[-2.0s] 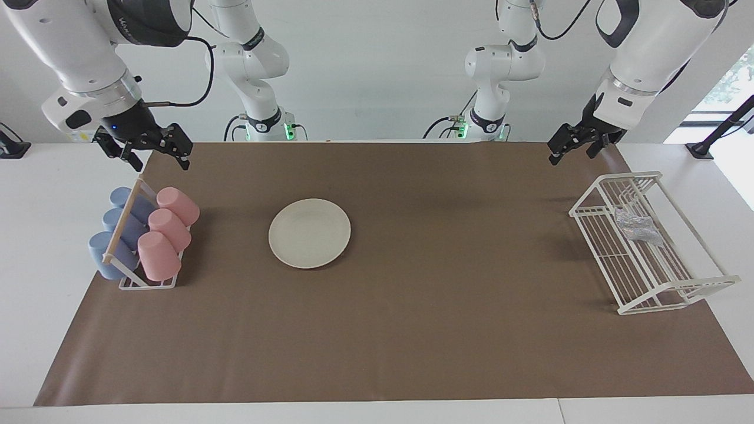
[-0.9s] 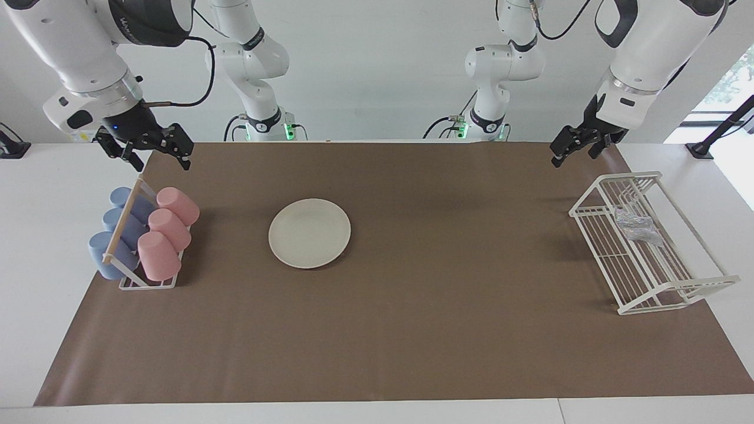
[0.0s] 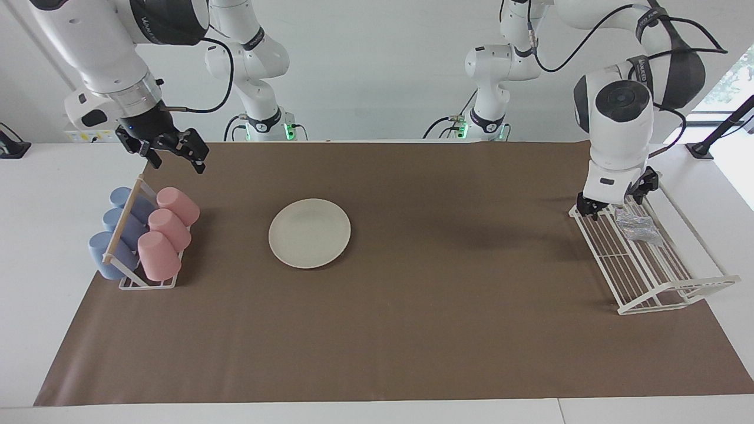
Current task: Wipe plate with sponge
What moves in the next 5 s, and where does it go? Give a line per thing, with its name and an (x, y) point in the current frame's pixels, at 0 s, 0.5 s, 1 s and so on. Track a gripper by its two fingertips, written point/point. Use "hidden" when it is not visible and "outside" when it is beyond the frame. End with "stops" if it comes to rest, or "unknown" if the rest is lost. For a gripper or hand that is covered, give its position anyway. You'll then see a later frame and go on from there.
silver mesh sponge: (639, 227) (639, 227) (639, 229) (641, 230) (644, 225) (624, 210) (559, 193) (499, 173) (442, 160) (403, 151) (392, 153)
robot's left gripper: (597, 218)/(638, 202) (611, 237)/(652, 223) (609, 235)/(649, 222) (625, 231)/(635, 227) (641, 223)/(644, 222) (613, 205)/(616, 203) (559, 190)/(561, 190) (508, 172)/(509, 172) (449, 153)/(449, 154) (412, 144)/(412, 146) (400, 144)/(400, 145)
robot's right gripper: (160, 166)/(201, 171) (178, 163)/(215, 173) (189, 159)/(221, 175) (217, 156)/(245, 175) (237, 153)/(258, 175) (260, 138)/(270, 165) (276, 133)/(284, 161) (271, 133)/(278, 162) (292, 136)/(301, 163) (339, 145)/(347, 174) (375, 134)/(383, 163)

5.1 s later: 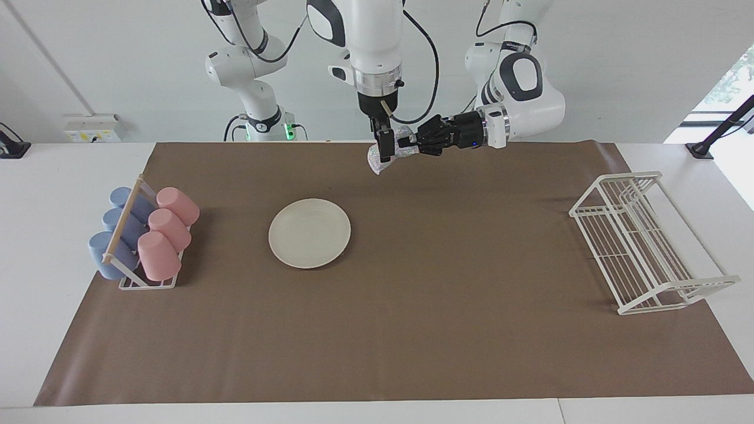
silver mesh sponge: (390, 153) (390, 153) (390, 153) (391, 152) (384, 157) (370, 171) (342, 212) (319, 225) (329, 227) (310, 230) (319, 227)
robot's left gripper: (400, 144)/(400, 145) (400, 145)/(400, 146) (400, 145)/(400, 146) (399, 145)/(400, 146) (399, 143)/(399, 146) (408, 131)/(409, 150) (433, 146)/(446, 162) (478, 150)/(503, 159) (522, 146)/(556, 146) (546, 130)/(584, 127) (549, 144)/(587, 140)
robot's right gripper: (376, 133)/(385, 161) (382, 130)/(391, 158) (385, 140)/(392, 161) (388, 149)/(389, 153) (388, 149)/(388, 151) (361, 176)/(361, 179) (338, 213)/(338, 215) (315, 224)/(316, 226) (327, 228)/(327, 230) (293, 234)/(294, 236) (322, 226)/(322, 229)

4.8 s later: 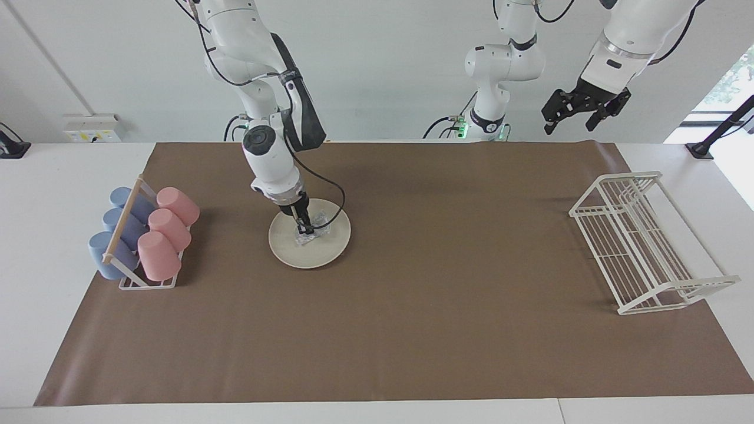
silver mesh sponge: (312, 228) (333, 223) (307, 232) (305, 232) (331, 221) (336, 200) (334, 157) (333, 134) (344, 139) (360, 142) (366, 143)
robot's left gripper: (550, 131)/(588, 128) (547, 167)/(585, 163) (547, 170)/(584, 166) (547, 170)/(584, 166) (546, 170)/(583, 166) (546, 171)/(583, 167) (534, 170)/(569, 168) (489, 157)/(509, 165) (418, 130)/(428, 148) (373, 111)/(383, 138) (379, 117)/(388, 144)
robot's right gripper: (310, 230)/(310, 233) (331, 224)/(332, 226) (302, 234)/(302, 236) (302, 233)/(303, 235) (327, 226)/(328, 228) (332, 204)/(333, 207) (326, 149)/(327, 151) (330, 135)/(330, 137) (334, 141)/(334, 143) (364, 143)/(365, 146) (363, 144)/(363, 147)

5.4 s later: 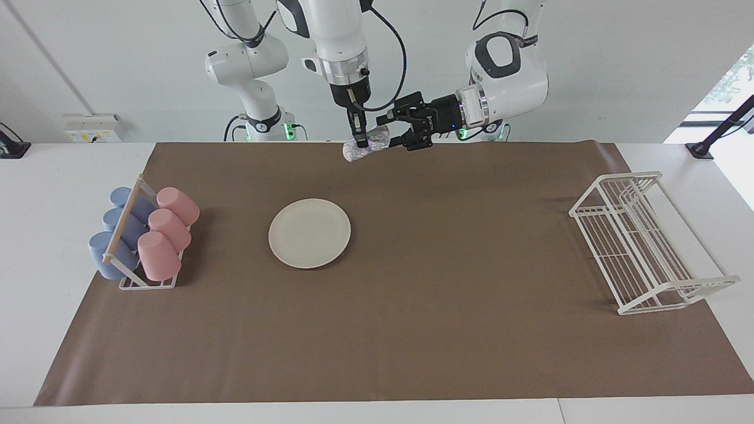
silver mesh sponge: (366, 143) (366, 144) (366, 144) (368, 146) (401, 166) (463, 177) (530, 187) (596, 199) (649, 214) (653, 229) (653, 234)
robot's left gripper: (378, 121)/(385, 143) (378, 134)/(379, 136) (379, 134)/(379, 136) (379, 135)/(380, 136) (409, 155)/(409, 156) (462, 170)/(463, 171) (529, 177)/(530, 177) (599, 181)/(601, 180) (637, 210)/(639, 209) (639, 227)/(641, 226) (637, 232)/(639, 231)
robot's right gripper: (363, 144)/(364, 147) (363, 144)/(364, 146) (363, 144)/(363, 147) (356, 136)/(362, 157) (283, 152)/(307, 171) (208, 168)/(245, 175) (186, 174)/(227, 173) (194, 175)/(236, 172) (180, 177)/(223, 174) (174, 179)/(217, 176) (170, 177)/(213, 174)

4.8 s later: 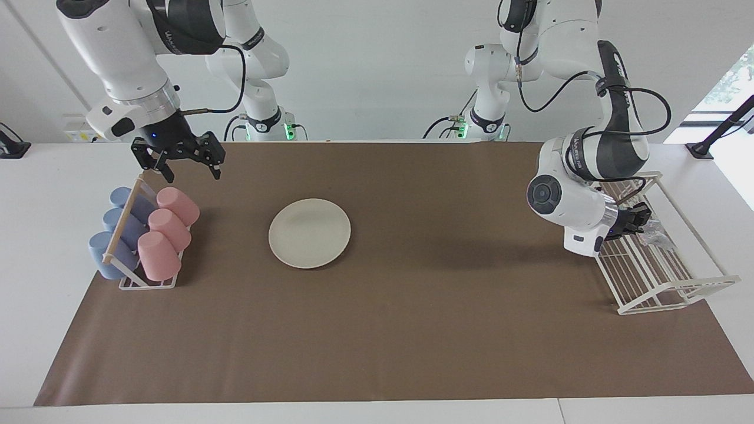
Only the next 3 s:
robot's left gripper: (639, 230)/(640, 229) (636, 233)/(642, 230) (624, 239)/(653, 223) (601, 243)/(637, 222) (586, 227)/(619, 206) (568, 172)/(602, 161) (549, 169)/(584, 163)
robot's right gripper: (174, 180)/(217, 177) (144, 173)/(187, 173) (137, 173)/(181, 172) (137, 173)/(182, 171) (138, 173)/(182, 171) (140, 172)/(184, 172) (142, 168)/(185, 167)

